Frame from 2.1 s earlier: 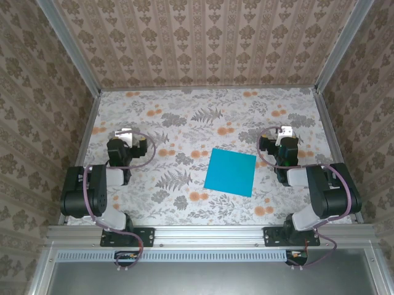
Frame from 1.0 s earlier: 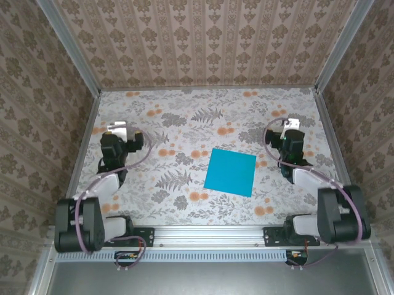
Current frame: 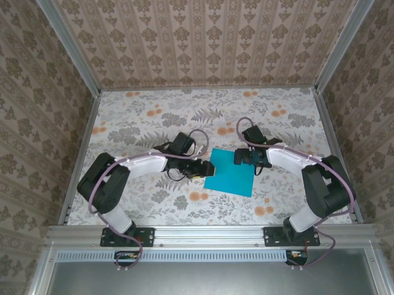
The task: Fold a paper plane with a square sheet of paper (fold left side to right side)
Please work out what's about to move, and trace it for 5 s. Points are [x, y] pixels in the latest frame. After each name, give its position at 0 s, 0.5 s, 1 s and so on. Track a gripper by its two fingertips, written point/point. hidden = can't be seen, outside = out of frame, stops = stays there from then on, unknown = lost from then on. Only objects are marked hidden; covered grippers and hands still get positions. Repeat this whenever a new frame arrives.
blue square paper sheet: [230, 172] [230, 172] [228, 171] [225, 166] [219, 146] [216, 140] [211, 154] [207, 167] [207, 169] [210, 169] [213, 169]
robot's left gripper: [204, 176]/[213, 175] [210, 180]/[219, 179] [209, 180]/[218, 179] [194, 161]/[204, 158] [193, 137]/[198, 140] [201, 137]/[201, 137] [197, 152]/[197, 152] [191, 163]/[191, 163] [189, 163]/[194, 162] [206, 162]/[213, 160] [209, 163]/[212, 162]
robot's right gripper: [240, 160]/[261, 162] [235, 162]/[256, 163] [226, 169]/[243, 169] [225, 160]/[230, 161] [219, 142]/[221, 142] [219, 139]/[223, 137] [233, 140]/[247, 141] [228, 161]/[228, 161] [223, 166]/[223, 166] [224, 166]/[225, 166] [219, 154]/[225, 157]

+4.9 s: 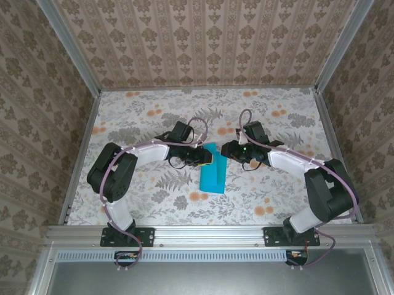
robot's left gripper: [209, 163]/[212, 162] [210, 164]/[212, 163] [201, 164]/[209, 163] [202, 169]/[209, 168] stops
robot's right gripper: [221, 153]/[227, 156] [215, 160]/[216, 161] [221, 163]/[221, 163] [223, 165]/[224, 165] [233, 156]/[242, 159] [236, 157]/[245, 160] [236, 158]/[245, 161] [234, 160]/[243, 162] [230, 164]/[234, 166] [223, 167]/[223, 167] [222, 168]/[223, 168]

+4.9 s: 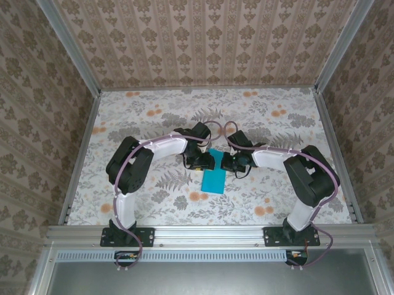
robot's left gripper: [202, 170]/[211, 170] [202, 170]/[211, 170] [199, 161]/[209, 161] [211, 165]/[215, 165] [207, 171]/[209, 171] [201, 172]/[201, 172] [208, 169]/[209, 169] [208, 174]/[209, 174] stops
robot's right gripper: [223, 168]/[223, 168] [223, 168]/[223, 168] [223, 168]/[223, 168] [223, 168]/[223, 168] [223, 168]/[224, 168] [223, 168]/[224, 168] [223, 168]/[224, 168] [222, 168]/[223, 168] [215, 158]/[216, 158] [210, 157]/[211, 157] [212, 158]/[213, 158]

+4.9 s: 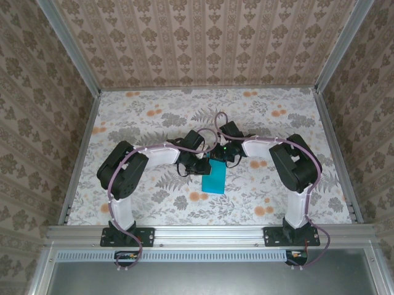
robot's left gripper: [208, 174]/[209, 174] [206, 180]/[207, 180] [200, 192]/[201, 192] [204, 168]/[206, 168] [208, 177]/[210, 177] [208, 177]/[210, 177] [209, 178]/[210, 178] [211, 178]/[212, 178] [214, 170]/[216, 170] [213, 169]/[213, 169] [211, 158]/[211, 158]
robot's right gripper: [212, 158]/[212, 158] [212, 158]/[213, 158] [212, 158]/[213, 158] [211, 157]/[212, 157] [211, 157]/[212, 157] [215, 152]/[219, 153] [220, 180]/[222, 181] [220, 182]/[222, 183] [221, 182]/[222, 182] [221, 182]/[223, 182] [223, 179]/[224, 179]

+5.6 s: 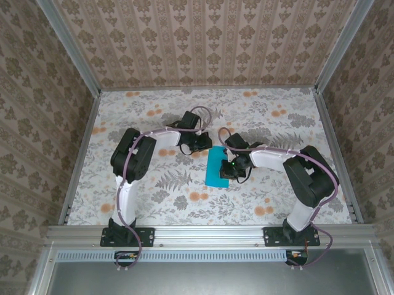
blue square paper sheet: [219, 167] [219, 166] [219, 165] [219, 165] [219, 165] [218, 164] [216, 160] stops
robot's left gripper: [210, 147]/[211, 147] [196, 135]/[197, 134] [211, 152]/[212, 152] [210, 158]/[211, 158] [210, 158]/[211, 157] [206, 155]/[212, 154] [210, 167]/[222, 175] [214, 170]/[228, 184] [214, 167]/[223, 178] [217, 172]/[217, 172] [215, 168]/[215, 168]
robot's right gripper: [223, 178]/[224, 178] [221, 176]/[224, 176] [228, 158]/[237, 162] [228, 167]/[235, 171] [225, 171]/[232, 175] [224, 169]/[228, 172] [221, 160]/[224, 162] [220, 156]/[222, 158] [220, 157]/[222, 159] [220, 158]/[223, 160] [225, 144]/[232, 149]

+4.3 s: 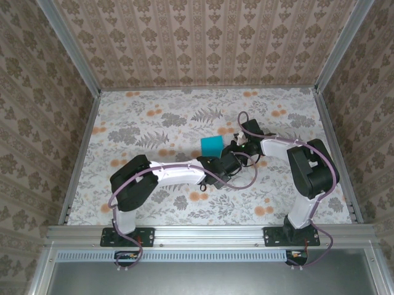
robot's left gripper: [218, 172]/[218, 173] [216, 170]/[216, 170] [210, 168]/[210, 168] [210, 165]/[211, 165] [207, 168]/[207, 168] [204, 167]/[204, 167] stops
robot's right gripper: [220, 159]/[223, 161] [220, 151]/[226, 156] [228, 162]/[230, 162] [223, 173]/[223, 174] stops

